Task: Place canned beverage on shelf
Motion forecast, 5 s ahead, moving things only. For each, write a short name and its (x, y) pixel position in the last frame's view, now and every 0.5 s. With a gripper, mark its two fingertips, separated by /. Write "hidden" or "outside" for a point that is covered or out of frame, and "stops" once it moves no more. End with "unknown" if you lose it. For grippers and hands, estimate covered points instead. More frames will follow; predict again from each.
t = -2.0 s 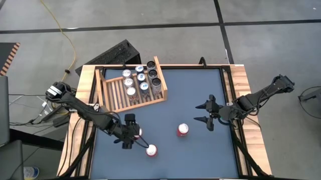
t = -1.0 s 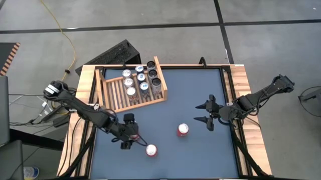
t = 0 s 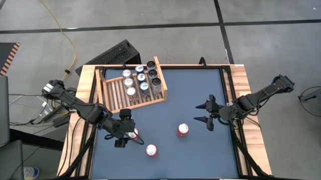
red soda can: (134, 134) (134, 134) (134, 134) (134, 134) (134, 134) (134, 134) (135, 132) (132, 122) (123, 103) (119, 90) (117, 83)
robot's left gripper: (135, 124)/(133, 138) (137, 128)/(134, 142) (137, 128)/(135, 141) (136, 129)/(135, 142) (135, 125)/(134, 138) (135, 128)/(134, 137) (138, 129)/(137, 138) (128, 115)/(128, 124) (116, 92)/(120, 100) (114, 83)/(118, 90) (114, 75)/(118, 81)

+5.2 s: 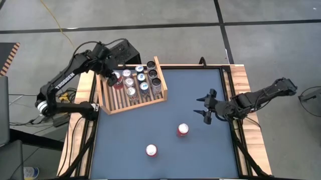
robot's left gripper: (114, 72)/(118, 78) (113, 73)/(116, 78) (112, 76)/(116, 81) (113, 75)/(116, 80) (113, 74)/(116, 79) (112, 74)/(116, 80) (112, 74)/(115, 81) (110, 73)/(114, 80) (108, 67)/(114, 72) (111, 73)/(116, 78) (114, 79)/(116, 81)

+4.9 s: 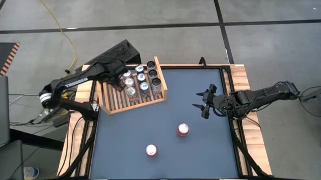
robot's left gripper: (113, 77)/(116, 80) (118, 83)/(118, 84) (115, 87)/(115, 87) (115, 84)/(115, 84) (110, 82)/(110, 82) (110, 79)/(110, 79) (107, 77)/(107, 77) (114, 84)/(114, 84) (116, 82)/(116, 82) (112, 82)/(112, 82) (114, 86)/(114, 86)

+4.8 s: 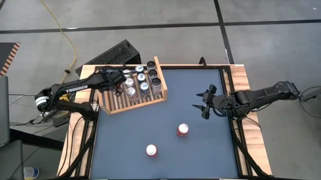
robot's left gripper: (111, 82)/(111, 82) (122, 91)/(122, 91) (135, 109)/(135, 110) (142, 133)/(137, 141) (144, 146)/(139, 155) (147, 142)/(145, 151) (143, 149)/(139, 158) (136, 155)/(130, 165) stops
robot's right gripper: (193, 105)/(196, 96) (191, 105)/(194, 96) (187, 114)/(187, 103) (185, 129)/(184, 118) (188, 140)/(188, 128) (185, 134)/(187, 123) (162, 146)/(162, 134) (154, 154)/(152, 143) (153, 154)/(150, 143) (152, 158)/(148, 148) (148, 150)/(147, 142)

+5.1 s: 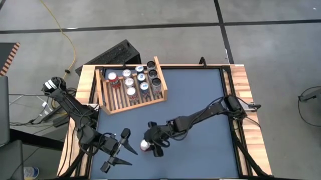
red soda can: (146, 145) (143, 135) (143, 134) (144, 134) (144, 135) (144, 135) (144, 135) (144, 135) hidden hidden hidden
robot's left gripper: (137, 155)/(132, 165) (137, 155)/(132, 165) (138, 155)/(133, 165) (139, 152)/(134, 162) (140, 146)/(137, 156) (144, 133)/(143, 141) (147, 136)/(145, 144) (147, 132)/(146, 143) (147, 129)/(149, 139) (143, 128)/(147, 137) (142, 127)/(146, 136)
robot's right gripper: (147, 147)/(146, 139) (144, 135)/(145, 127) (144, 133)/(144, 125) (145, 136)/(145, 126) (156, 132)/(155, 121) (186, 127)/(188, 114) (190, 133)/(192, 120) stops

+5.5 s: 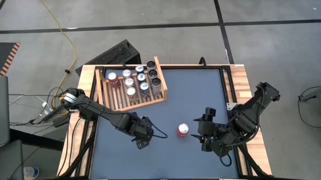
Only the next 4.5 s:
robot's left gripper: (141, 128)/(145, 136) (141, 136)/(143, 145) (140, 131)/(142, 140) (139, 132)/(141, 142) (143, 128)/(145, 138) (145, 130)/(147, 139) (146, 133)/(146, 144) (144, 128)/(145, 142) (144, 127)/(148, 140) (143, 128)/(148, 140)
robot's right gripper: (192, 134)/(194, 121) (192, 134)/(194, 121) (192, 134)/(193, 122) (185, 139)/(186, 127) stops

